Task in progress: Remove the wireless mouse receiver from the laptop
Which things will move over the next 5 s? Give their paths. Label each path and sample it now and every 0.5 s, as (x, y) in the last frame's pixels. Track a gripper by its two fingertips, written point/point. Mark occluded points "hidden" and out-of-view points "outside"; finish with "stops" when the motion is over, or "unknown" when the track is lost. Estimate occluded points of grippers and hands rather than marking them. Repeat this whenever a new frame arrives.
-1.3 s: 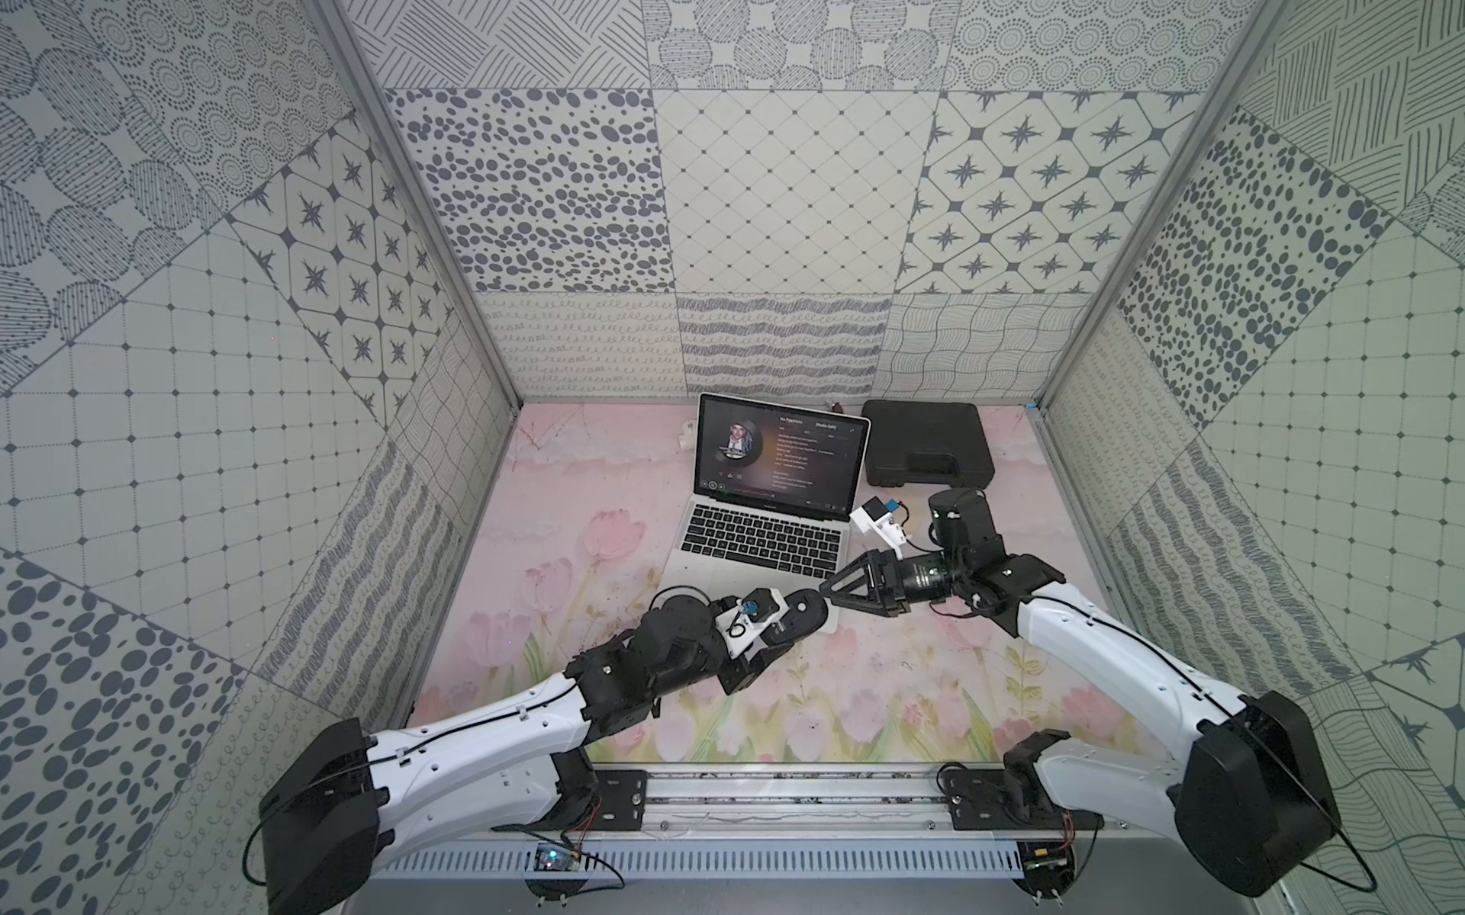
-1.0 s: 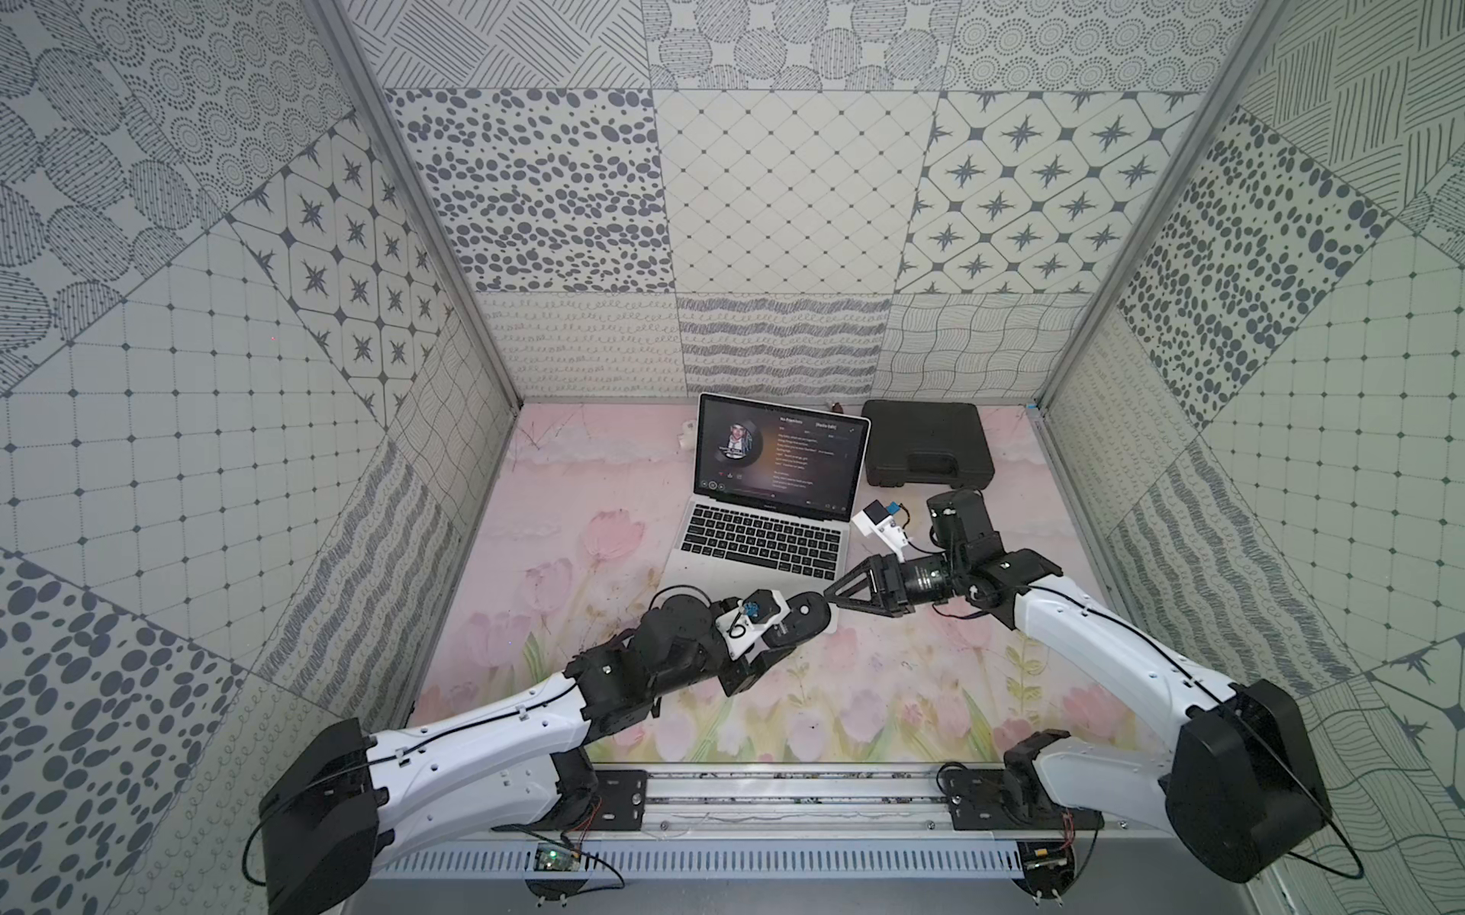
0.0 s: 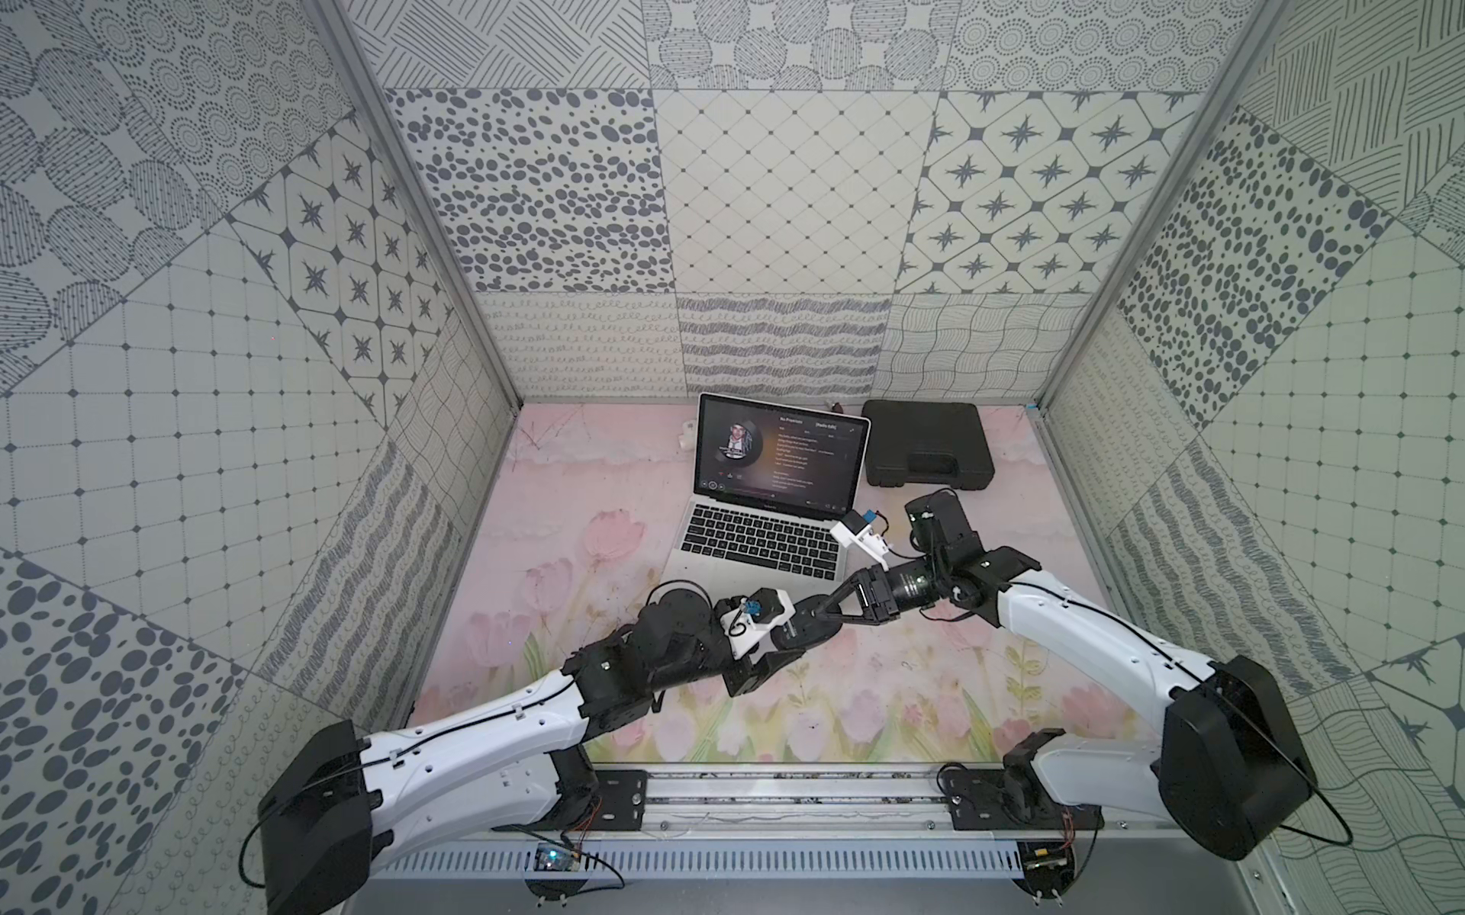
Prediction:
robot's right gripper: (816, 616)/(820, 618) (815, 619)/(819, 622) (811, 616)/(814, 619) (810, 616)/(812, 619) (809, 617)/(811, 620) (809, 623)/(813, 627) (813, 622)/(817, 626) (814, 624)/(819, 628) (814, 634)/(817, 636) (803, 646)/(808, 648) (798, 647)/(803, 648)

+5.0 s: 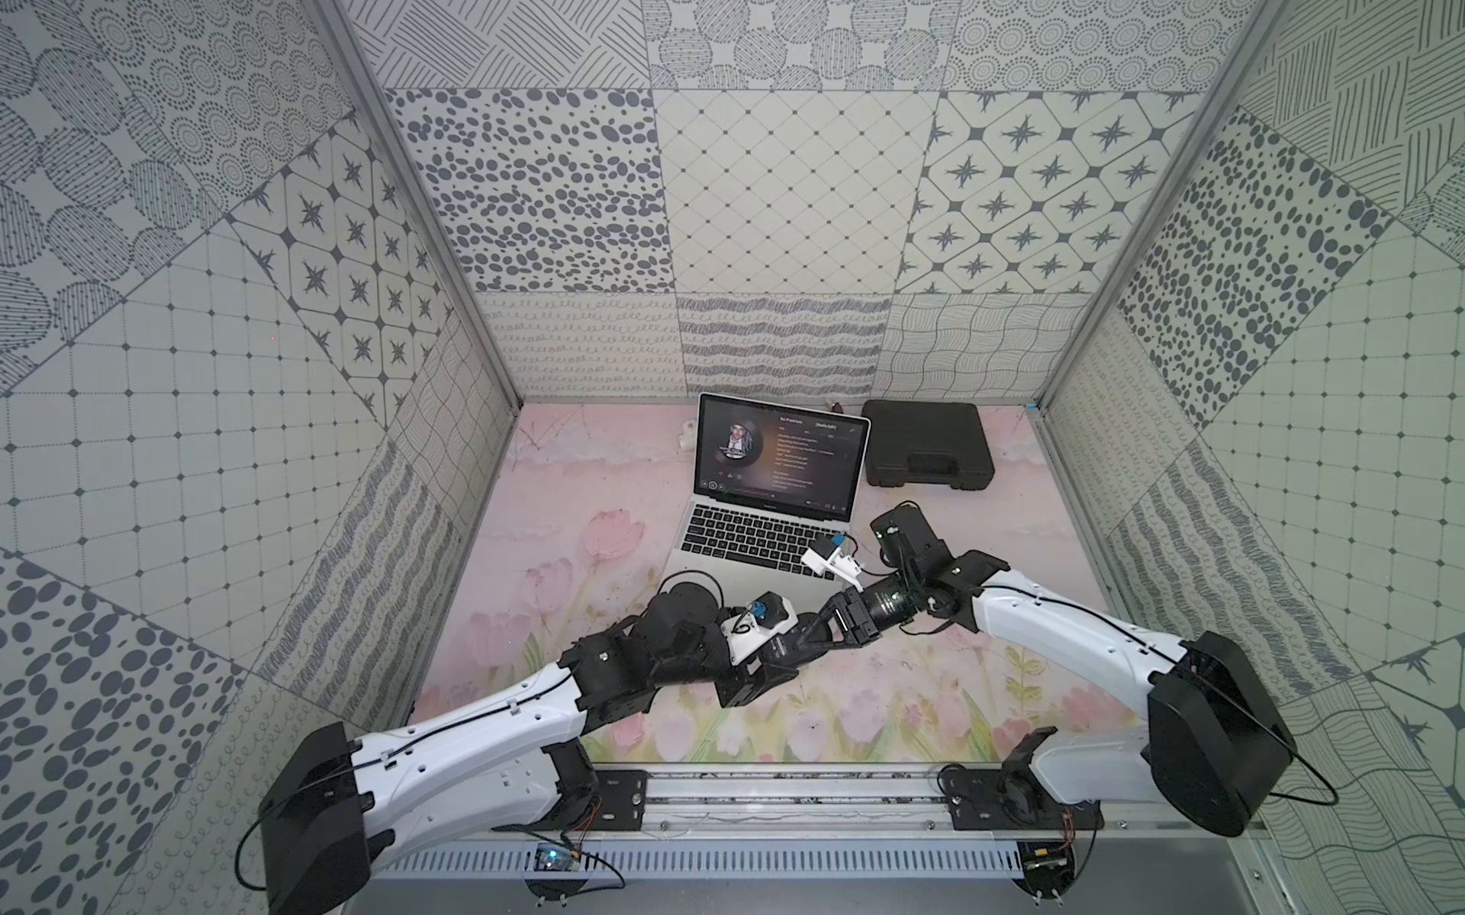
robot's right gripper: (798, 647)/(803, 648) (796, 643)/(800, 644) (792, 645)/(796, 646) (787, 639)/(791, 640) (793, 627)/(796, 630) (794, 630)/(796, 632) (794, 630)/(799, 635) (807, 618)/(812, 624) (811, 630)/(816, 634) stops

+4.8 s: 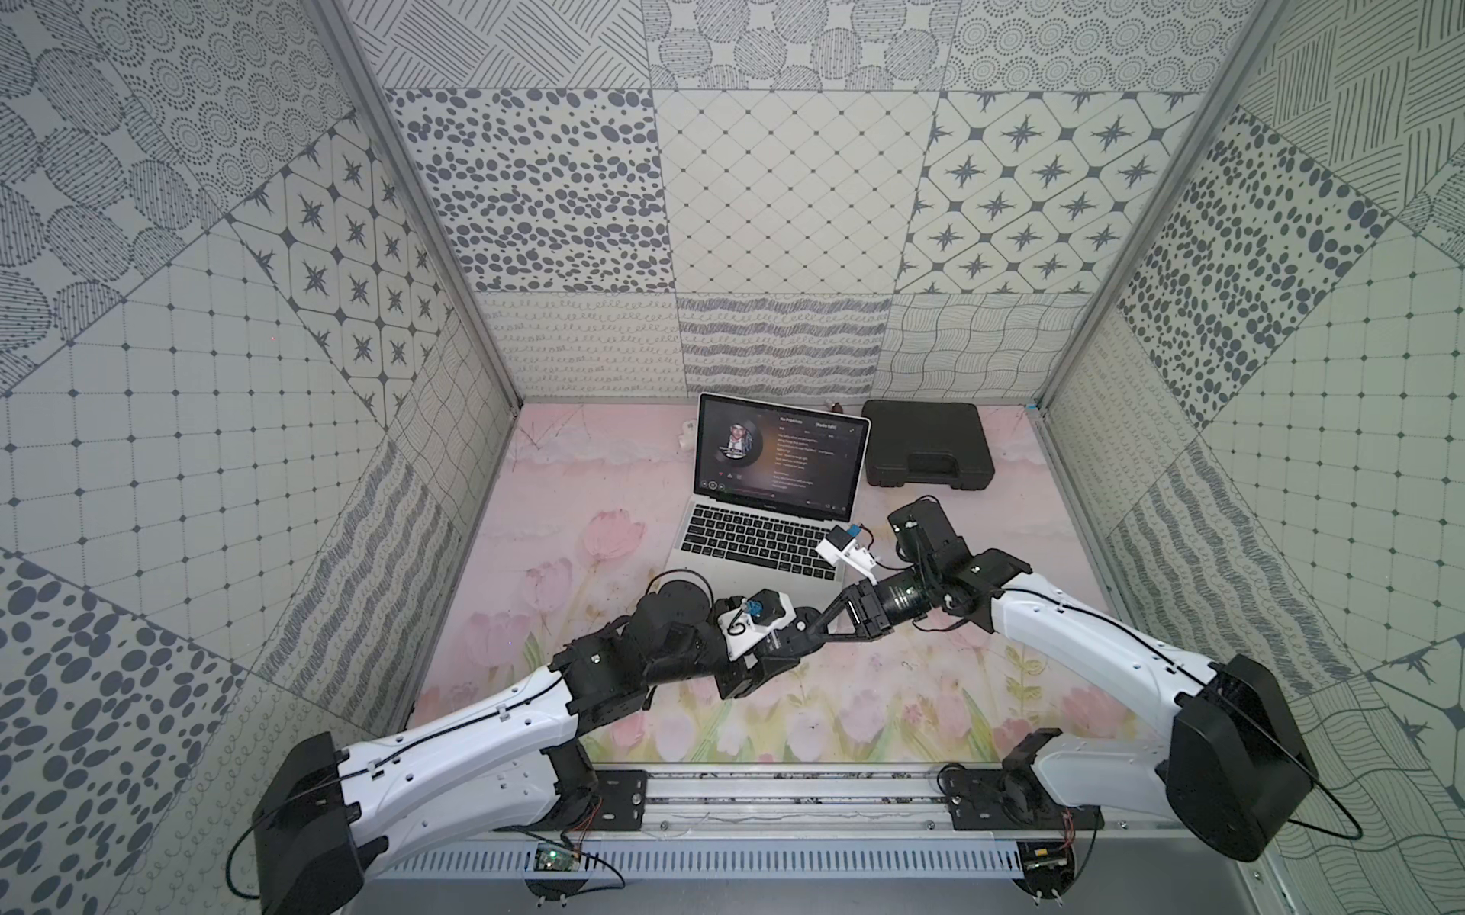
robot's right gripper: (808, 637)/(813, 638) (804, 640)/(808, 642) (799, 642)/(804, 644) (788, 642)/(793, 643) (786, 640)/(792, 640) (781, 642)/(788, 641) (772, 645)/(779, 645) (769, 639)/(783, 639) (791, 611)/(807, 614) (808, 613)/(819, 617) (807, 622)/(811, 624)

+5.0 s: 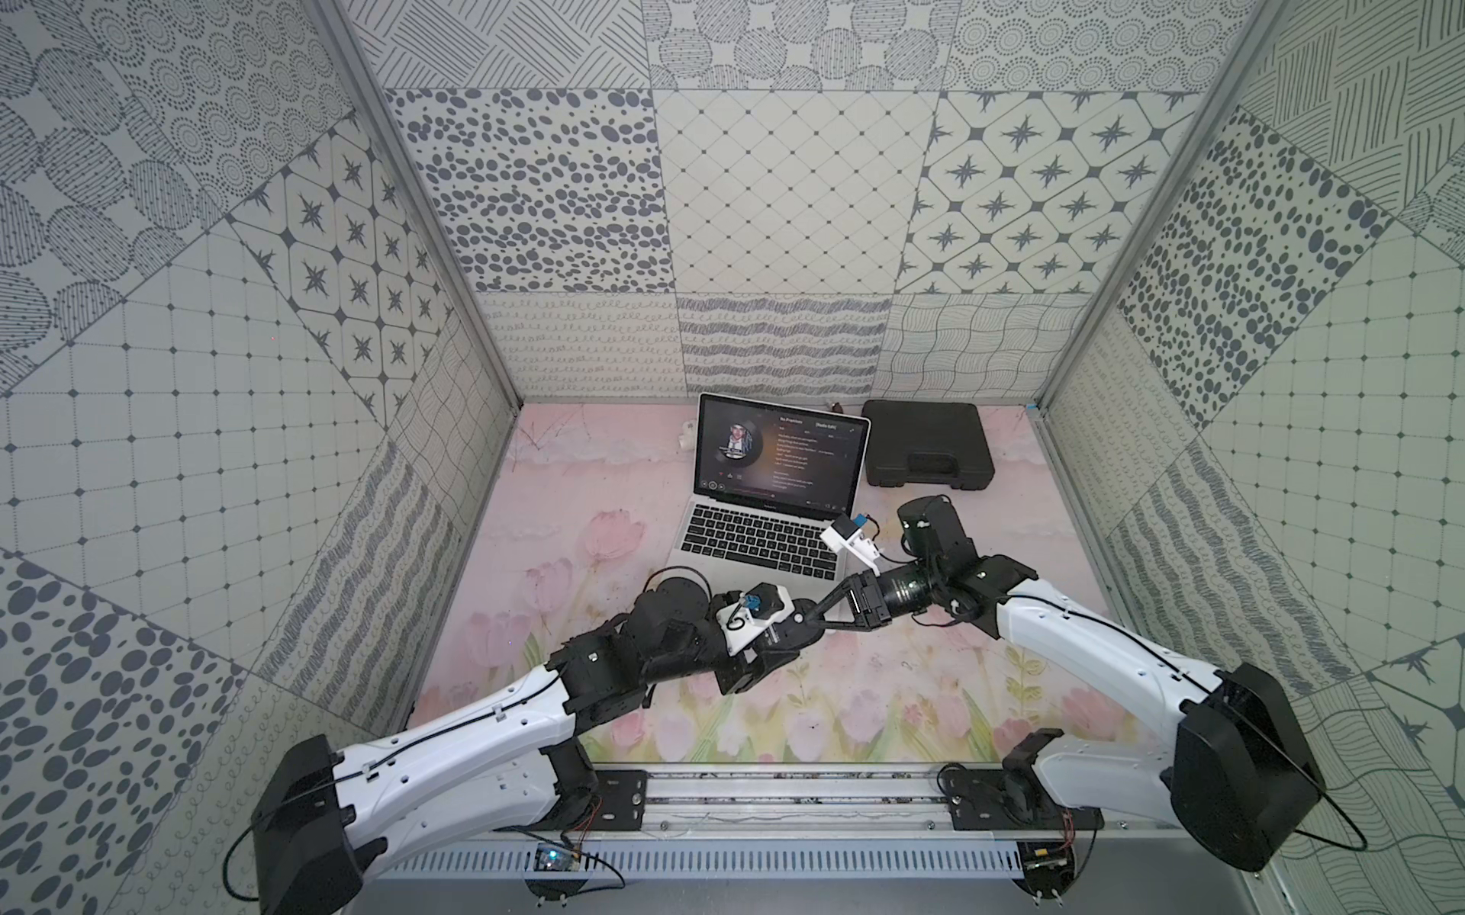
black wireless mouse: (794, 627) (793, 632) (792, 638) (790, 634) (812, 608) (868, 573) (906, 577) (858, 592) (858, 592) (860, 597) (899, 579)
robot's left gripper: (778, 611)/(795, 651) (772, 622)/(788, 662) (769, 627)/(785, 666) (770, 621)/(786, 661) (770, 604)/(789, 643) (726, 578)/(767, 623) (712, 576)/(762, 619) (698, 573)/(751, 612) (692, 574)/(746, 612) (687, 573)/(742, 607) (665, 562)/(723, 584)
robot's right gripper: (807, 622)/(811, 624) (797, 634)/(802, 635) (780, 648)/(787, 649) (778, 644)/(783, 645) (787, 620)/(793, 619) (883, 585)/(902, 582) (923, 563)/(941, 555) (920, 567)/(930, 555) (913, 577)/(930, 553) (878, 596)/(913, 560) (897, 516)/(952, 508)

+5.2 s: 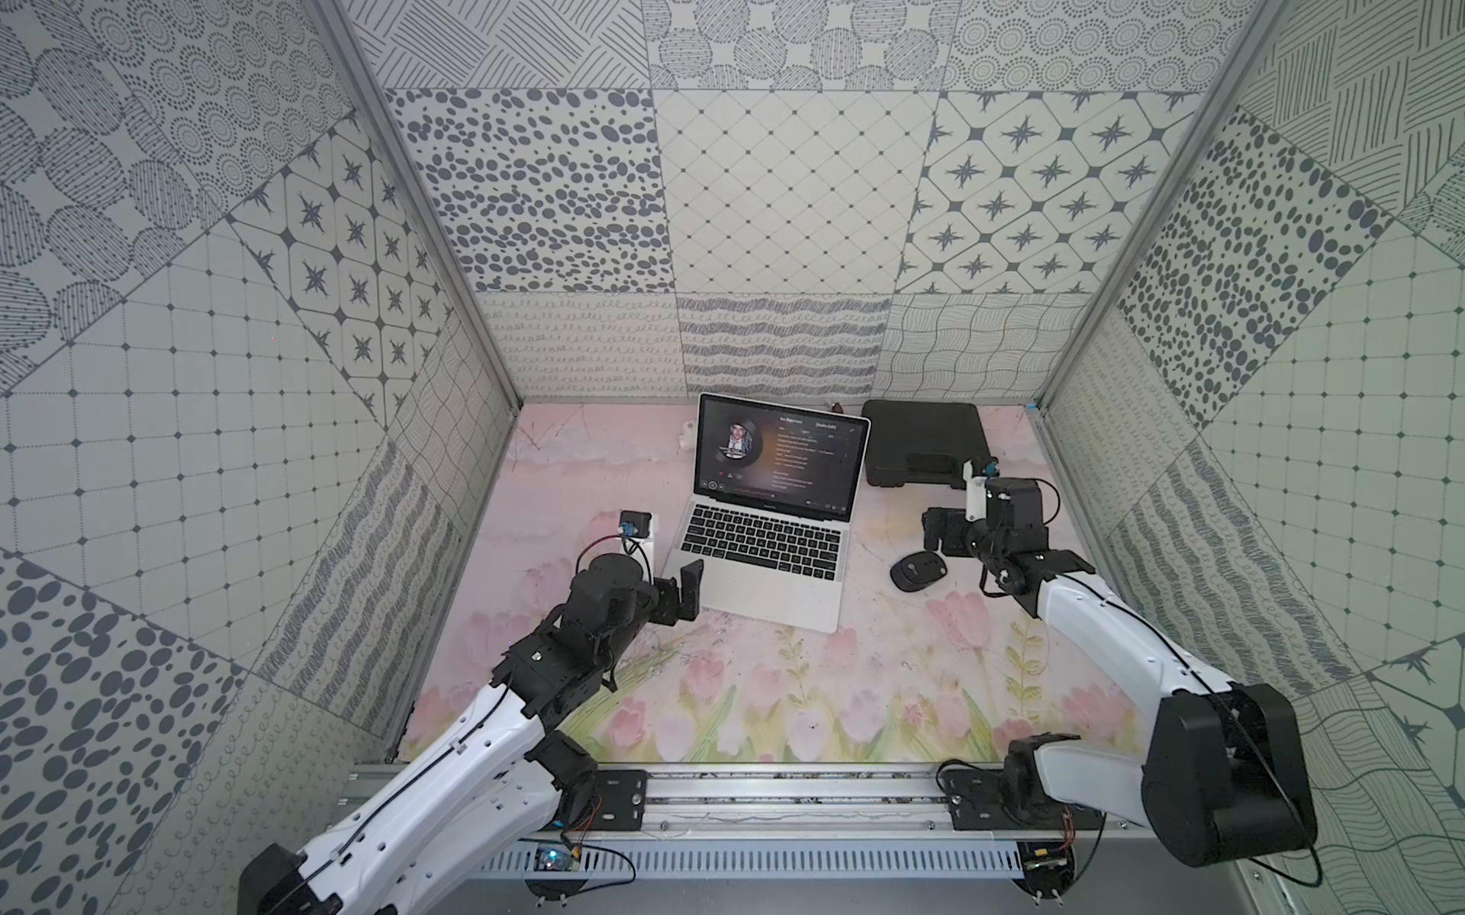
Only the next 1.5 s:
robot's left gripper: (640, 554)/(699, 563) (583, 556)/(638, 540) (594, 555)/(647, 549) (602, 543)/(654, 541)

